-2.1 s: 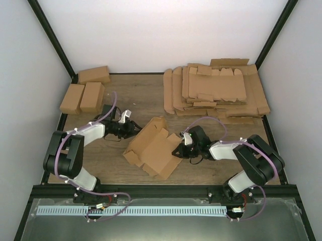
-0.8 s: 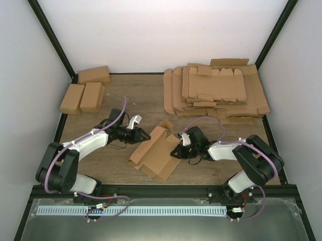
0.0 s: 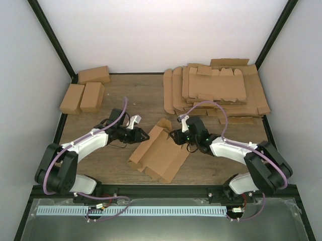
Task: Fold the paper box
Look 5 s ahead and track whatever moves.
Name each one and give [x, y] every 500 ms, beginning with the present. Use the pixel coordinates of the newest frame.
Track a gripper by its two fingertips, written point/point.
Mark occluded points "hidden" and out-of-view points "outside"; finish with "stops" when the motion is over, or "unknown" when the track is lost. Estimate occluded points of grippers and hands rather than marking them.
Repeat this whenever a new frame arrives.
brown cardboard box blank: [159, 151] [160, 151] [165, 151] [165, 158] [168, 163] [170, 164] [171, 165] [174, 167] [176, 171] [178, 174] [178, 175]
robot's left gripper: [145, 139]/[149, 138] [146, 139]/[150, 139] [147, 139]/[152, 139] [150, 141]/[154, 141] [152, 143]/[157, 143] [152, 143]/[157, 143] [155, 143]/[160, 143] [159, 145]/[164, 145] [165, 149]/[170, 150] [168, 151]/[173, 152] [163, 147]/[172, 151]
robot's right gripper: [170, 134]/[176, 132] [167, 129]/[172, 127] [165, 131]/[165, 131] [170, 140]/[170, 140] [170, 146]/[176, 145] [171, 147]/[179, 145] [178, 130]/[186, 129] [177, 130]/[183, 132] [176, 135]/[182, 137] [180, 141]/[184, 143] [180, 141]/[185, 143]

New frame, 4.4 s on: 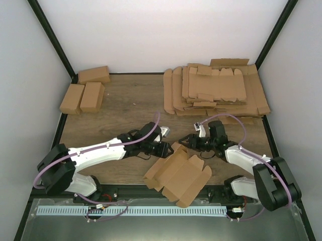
brown cardboard box blank: [178, 174] [178, 175] [178, 176] [179, 176] [179, 176] [179, 176] [182, 181] stops
robot's left gripper: [168, 151]/[173, 152] [163, 148]/[172, 151] [160, 147]/[168, 153] [168, 157]/[173, 161] [170, 159]/[170, 159] [170, 158]/[170, 158] [175, 163]/[175, 163] stops
robot's right gripper: [180, 141]/[184, 143] [180, 141]/[185, 143] [180, 141]/[185, 143] [180, 141]/[185, 143] [180, 142]/[186, 144] [181, 143]/[187, 145] [184, 144]/[192, 146] [188, 138]/[200, 141] [187, 134]/[195, 137] [183, 141]/[187, 142] [185, 145]/[189, 147]

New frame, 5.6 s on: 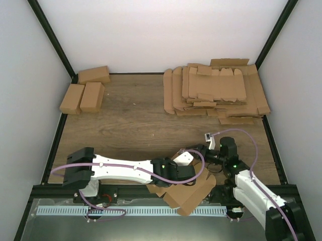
brown cardboard box blank: [182, 182] [182, 182] [181, 182] [180, 182] [180, 180] [181, 179] [173, 167] [169, 161] [169, 163] [169, 165] [167, 166]
robot's left gripper: [176, 165]/[176, 165] [176, 165]/[176, 165] [175, 164]/[175, 164] [174, 163]/[174, 164] [169, 158]/[169, 158] [169, 160]/[170, 160] [162, 149]/[162, 149] [159, 142]/[159, 142] [162, 141]/[162, 142] stops
robot's right gripper: [187, 148]/[192, 151] [188, 149]/[191, 149] [188, 149]/[191, 149] [187, 146]/[193, 145] [185, 146]/[193, 148] [183, 147]/[190, 148] [183, 136]/[193, 137] [182, 124]/[189, 127] [175, 126]/[179, 128] [176, 136]/[178, 136] [174, 139]/[177, 137]

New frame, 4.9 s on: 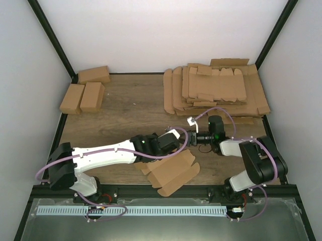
brown cardboard box blank: [167, 166] [167, 165] [168, 166] [165, 159] [160, 152] [155, 143] [155, 144] [156, 146] [157, 147] stops
robot's left gripper: [161, 141]/[162, 141] [162, 142]/[162, 142] [163, 143]/[163, 143] [162, 142]/[162, 142] [155, 134]/[155, 134] [141, 124]/[141, 124] [143, 126]/[143, 126] [151, 134]/[151, 134] stops
robot's right gripper: [174, 139]/[177, 137] [173, 141]/[177, 138] [174, 143]/[179, 140] [174, 147]/[182, 142] [178, 145]/[188, 143] [179, 145]/[190, 145] [175, 148]/[186, 149] [173, 147]/[182, 149] [174, 139]/[184, 138] [168, 129]/[175, 127] [168, 124]/[169, 124]

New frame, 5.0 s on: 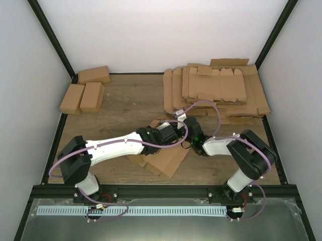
brown cardboard box blank: [159, 148] [160, 149] [161, 151] [162, 152] [163, 152] [162, 152] [161, 149] [159, 148] [158, 148] [154, 148] [148, 150]
robot's left gripper: [150, 132]/[151, 132] [152, 133]/[153, 133] [158, 140]/[158, 140] [157, 140]/[157, 141] [156, 141]/[157, 141] [156, 141]/[156, 141] [157, 139]/[158, 139] [155, 137]/[155, 137] [155, 136]/[155, 136] [153, 136]/[157, 139] [141, 114]/[154, 119]
robot's right gripper: [168, 124]/[169, 124] [169, 132]/[169, 132] [167, 140]/[170, 139] [167, 141]/[173, 138] [172, 132]/[178, 129] [166, 134]/[172, 130] [161, 134]/[166, 129] [158, 132]/[162, 129] [155, 130]/[160, 125] [156, 127]/[156, 127] [157, 129]/[157, 129]

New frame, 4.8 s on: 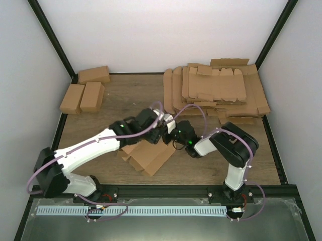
brown cardboard box blank: [147, 149] [148, 152] [148, 154] [148, 153] [147, 153] [147, 153] [147, 153] [146, 153] [150, 144] [159, 132] [159, 132]
robot's left gripper: [149, 125]/[161, 132] [140, 124]/[151, 126] [145, 128]/[154, 129] [146, 129]/[154, 130] [147, 130]/[155, 130] [147, 129]/[155, 129] [148, 130]/[156, 129] [148, 130]/[157, 129] [131, 114]/[145, 114] [124, 134]/[136, 132] [137, 133]/[142, 132]
robot's right gripper: [156, 127]/[156, 127] [158, 135]/[160, 134] [157, 138]/[161, 135] [157, 133]/[157, 133] [155, 132]/[158, 131] [156, 130]/[158, 129] [156, 129]/[156, 129] [155, 129]/[159, 128] [165, 124]/[165, 124] [181, 123]/[181, 123] [180, 123]/[180, 123]

